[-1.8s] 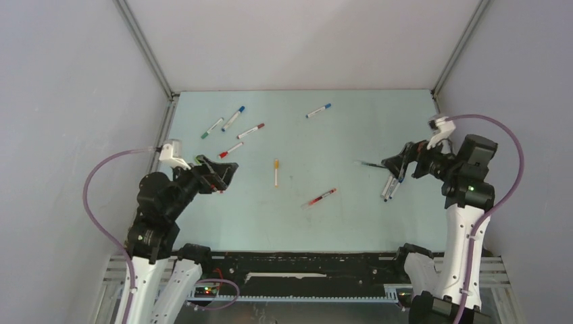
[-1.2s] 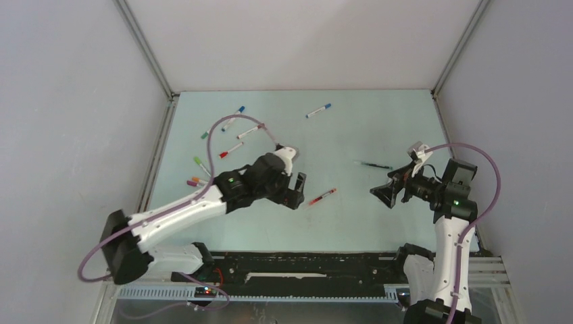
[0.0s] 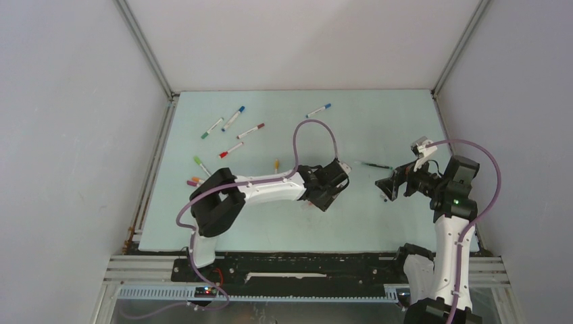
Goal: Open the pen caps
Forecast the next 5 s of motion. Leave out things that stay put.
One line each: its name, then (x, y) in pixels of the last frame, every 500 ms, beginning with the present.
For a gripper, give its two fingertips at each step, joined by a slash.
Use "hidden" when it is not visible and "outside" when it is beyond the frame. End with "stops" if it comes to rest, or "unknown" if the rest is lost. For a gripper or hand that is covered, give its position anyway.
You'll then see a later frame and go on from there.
red pen: (321, 197) (321, 197) (321, 197) (321, 197) (322, 194) (327, 179) (332, 158) (336, 153) (341, 157) stops
clear pen cap: (305, 205) (305, 205) (306, 206) (307, 207) (310, 207) (320, 199) (333, 183) (340, 179) (345, 182) stops
robot's left gripper: (314, 197)/(324, 205) (312, 195)/(319, 201) (314, 198)/(319, 202) (316, 200)/(318, 201) (316, 201)/(317, 201) (324, 190)/(324, 190) (333, 166)/(333, 166) (338, 160)/(338, 160) (344, 165)/(344, 165) stops
robot's right gripper: (376, 181)/(396, 169) (377, 181)/(396, 169) (377, 180)/(397, 168) (377, 180)/(397, 168) (377, 181)/(397, 168) (372, 184)/(388, 170) (349, 186)/(351, 176) (346, 177)/(346, 171) (341, 177)/(341, 173) (340, 180)/(339, 177) (339, 178)/(339, 178)

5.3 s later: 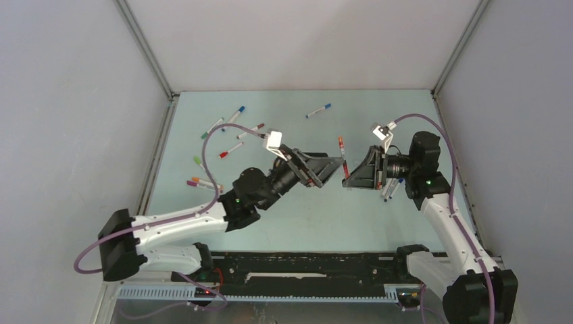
red pen: (344, 159) (345, 164) (345, 165) (343, 162) (338, 153) (320, 128) (302, 103) (291, 103) (292, 139) (295, 158) (294, 152)
robot's left gripper: (328, 154)/(342, 158) (335, 161)/(347, 168) (342, 163)/(352, 168) (350, 163)/(350, 163) (346, 156)/(346, 156) (348, 157)/(348, 157) (342, 150)/(342, 150) (289, 84)/(289, 84) (285, 148)/(285, 148) (297, 159)/(297, 159) (295, 152)/(295, 152)
robot's right gripper: (342, 182)/(342, 182) (344, 186)/(343, 185) (343, 186)/(343, 186) (343, 187)/(343, 187) (349, 189)/(346, 179) (345, 185)/(343, 181) (343, 180)/(343, 180) (343, 183)/(343, 183) (347, 162)/(347, 162) (345, 150)/(346, 150) (343, 149)/(344, 149)

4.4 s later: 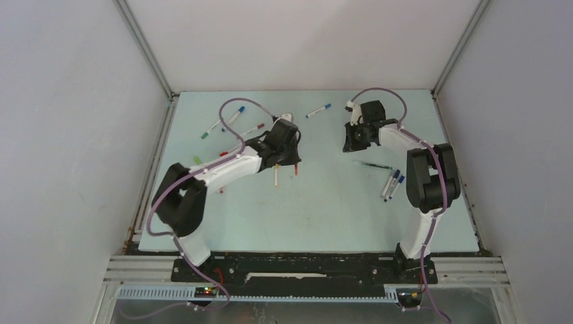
robot's left gripper: (297, 159)/(297, 159) (295, 152)/(295, 152) (292, 154)/(296, 153) (287, 145)/(297, 143) (249, 160)/(271, 157) (248, 181)/(269, 175) (261, 168)/(280, 165) (269, 174)/(281, 174) (272, 177)/(278, 177) (275, 177)/(275, 177) (275, 173)/(276, 173)
robot's right gripper: (346, 150)/(346, 150) (343, 149)/(344, 149) (341, 152)/(345, 151) (338, 148)/(347, 146) (352, 178)/(360, 166) (376, 173)/(388, 164) (377, 172)/(389, 165) (377, 173)/(388, 165) (377, 173)/(388, 166) (377, 173)/(388, 166) (373, 177)/(383, 166)

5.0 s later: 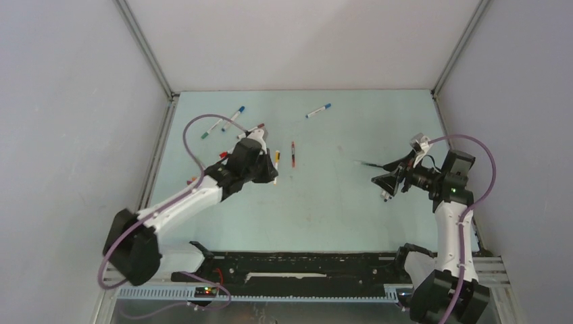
white marker with orange tip: (276, 169) (310, 167) (330, 167) (346, 165) (348, 165) (348, 163) (348, 169) stops
orange marker cap: (278, 156) (310, 153) (330, 152) (346, 149) (348, 149) (347, 147) (346, 154) stops
robot's left gripper: (277, 173)/(277, 173) (310, 172)/(310, 172) (338, 168)/(338, 169) (348, 169)/(348, 169) (351, 170)/(351, 170) (350, 168)/(350, 168) (327, 154)/(342, 164) (329, 147)/(341, 161) (343, 152)/(352, 159) (349, 153)/(353, 156) (353, 154)/(353, 154)
robot's right gripper: (372, 178)/(382, 166) (357, 182)/(360, 164) (354, 179)/(354, 167) (347, 180)/(346, 173) (344, 180)/(343, 176) (343, 178)/(343, 178) (344, 184)/(343, 184) (343, 189)/(343, 189) stops

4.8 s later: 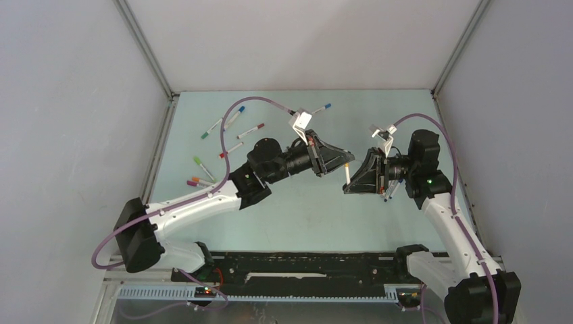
white marker with orange tip: (347, 175) (348, 171) (346, 170) (344, 169) (373, 156) (391, 150) (391, 150) (391, 150) (391, 150) (391, 151) (383, 154)
orange marker cap: (346, 159) (346, 156) (343, 155) (310, 118) (313, 132) (331, 143) (336, 146) stops
robot's left gripper: (353, 155)/(353, 155) (352, 152)/(352, 152) (352, 152)/(352, 152) (301, 99)/(301, 99) (316, 126)/(316, 126) (333, 140)/(333, 140) (338, 144)/(338, 144) (337, 148)/(337, 148) (336, 148)/(336, 147) (334, 148)/(337, 146) (324, 142)/(332, 140)
robot's right gripper: (343, 189)/(343, 189) (346, 190)/(342, 182) (343, 183)/(343, 183) (339, 183)/(339, 183) (371, 159)/(371, 159) (386, 157)/(386, 157) (386, 157)/(386, 157) (386, 157)/(386, 157) (386, 157)/(386, 157) (386, 158)/(386, 157) (381, 161)/(381, 161)

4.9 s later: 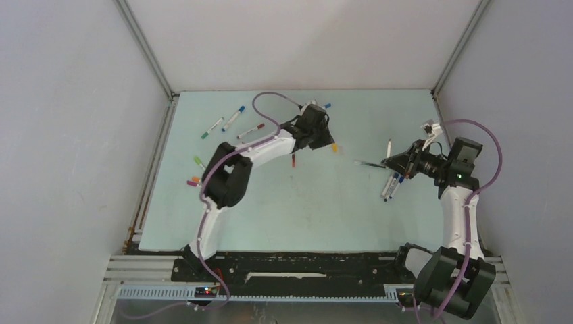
white marker with orange tip: (389, 153) (343, 159) (300, 151) hidden hidden (286, 155) stops
robot's left gripper: (327, 144)/(334, 142) (268, 139)/(288, 137) (223, 170)/(246, 165) (218, 176)/(241, 170) (219, 179)/(242, 172) (219, 178)/(242, 172) (228, 177)/(249, 172) (243, 181)/(264, 178) (250, 178)/(269, 176) stops
robot's right gripper: (383, 160)/(383, 160) (341, 170)/(341, 170) (287, 161)/(287, 161) (285, 160)/(285, 160) (288, 160)/(290, 159) (285, 160)/(290, 159) (305, 159)/(314, 146) (359, 176)/(371, 163) (374, 166)/(379, 151) (373, 164)/(376, 156) (371, 166)/(372, 162)

